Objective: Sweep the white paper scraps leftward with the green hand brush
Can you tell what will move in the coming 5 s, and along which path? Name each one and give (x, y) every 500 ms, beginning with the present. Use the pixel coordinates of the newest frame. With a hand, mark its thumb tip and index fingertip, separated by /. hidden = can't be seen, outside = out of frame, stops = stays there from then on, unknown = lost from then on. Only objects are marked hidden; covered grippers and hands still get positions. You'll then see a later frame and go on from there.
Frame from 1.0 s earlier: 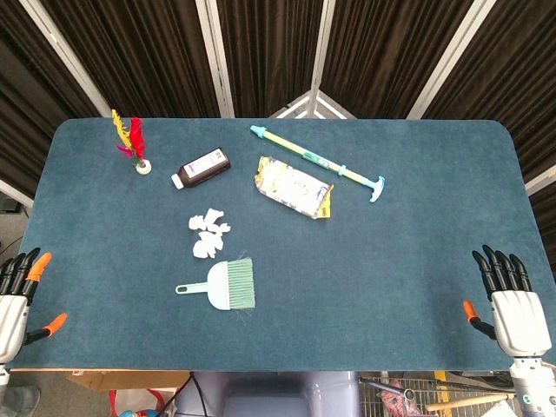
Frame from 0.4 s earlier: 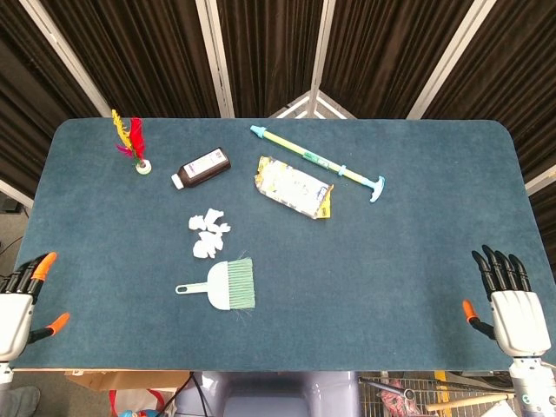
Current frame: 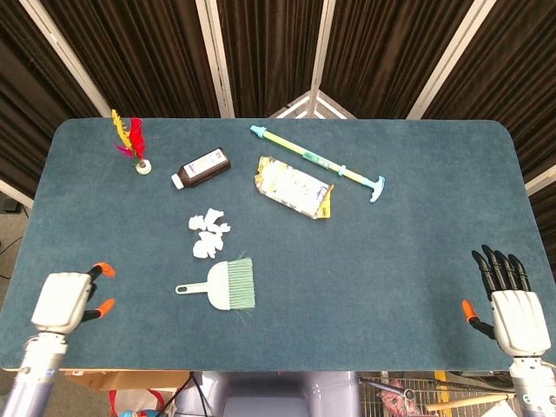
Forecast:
green hand brush: (223, 284) (223, 284) (223, 284) (223, 284) (221, 280) (220, 257) (229, 231) (218, 223) (124, 208) (194, 213) (181, 222)
small white paper scrap: (197, 222) (197, 222) (197, 222) (197, 222) (197, 222) (197, 222) hidden hidden (180, 219) hidden (197, 196)
long white paper scrap: (215, 221) (215, 221) (215, 221) (215, 221) (215, 221) (215, 221) (215, 221) hidden (159, 210) (179, 195) (175, 197)
large white paper scrap: (211, 241) (211, 241) (211, 241) (211, 241) (211, 241) (211, 241) (210, 241) (208, 242) (142, 245) hidden (129, 250)
round white paper scrap: (201, 249) (201, 249) (201, 249) (201, 249) (201, 249) (201, 249) (201, 249) (201, 249) (172, 252) (178, 250) (176, 249)
left robot hand: (113, 301)/(113, 275) (161, 298)/(162, 275) (187, 296)/(188, 276) (195, 296)/(196, 279) (192, 289)/(194, 277) (191, 261)/(194, 249) (203, 234)/(204, 221) (196, 226)/(195, 215) (98, 215)/(97, 204) (164, 215)/(166, 202) (155, 224)/(156, 212)
right robot hand: (464, 301)/(473, 252) (464, 301)/(473, 252) (463, 301)/(473, 252) (463, 301)/(473, 252) (464, 301)/(474, 252) (463, 301)/(475, 252) (466, 300)/(477, 250) (467, 300)/(480, 250) (467, 299)/(480, 249) (471, 299)/(485, 249) (473, 301)/(488, 251)

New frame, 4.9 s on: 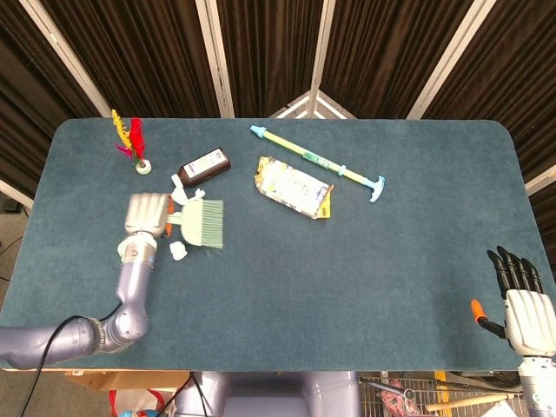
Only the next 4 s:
green hand brush: (195, 222) (125, 222) (132, 203) (164, 233) (139, 233) (121, 228) (167, 261) (190, 294) (189, 296)
small white paper scrap: (197, 196) hidden (109, 223) (107, 224) hidden hidden (106, 224) stops
long white paper scrap: (180, 196) (156, 198) hidden (144, 202) stops
large white paper scrap: (129, 250) (129, 251) (129, 249) (129, 249) (124, 247) (119, 244) stops
round white paper scrap: (178, 250) (167, 243) (175, 243) hidden hidden (138, 234) hidden (148, 236) (148, 236)
left robot hand: (169, 223)/(171, 212) (97, 226)/(97, 215) (100, 212)/(100, 200) (136, 235)/(139, 223) (110, 235)/(112, 223) (88, 233)/(89, 219) (133, 264)/(136, 248) (145, 297)/(149, 262) (125, 300)/(131, 239)

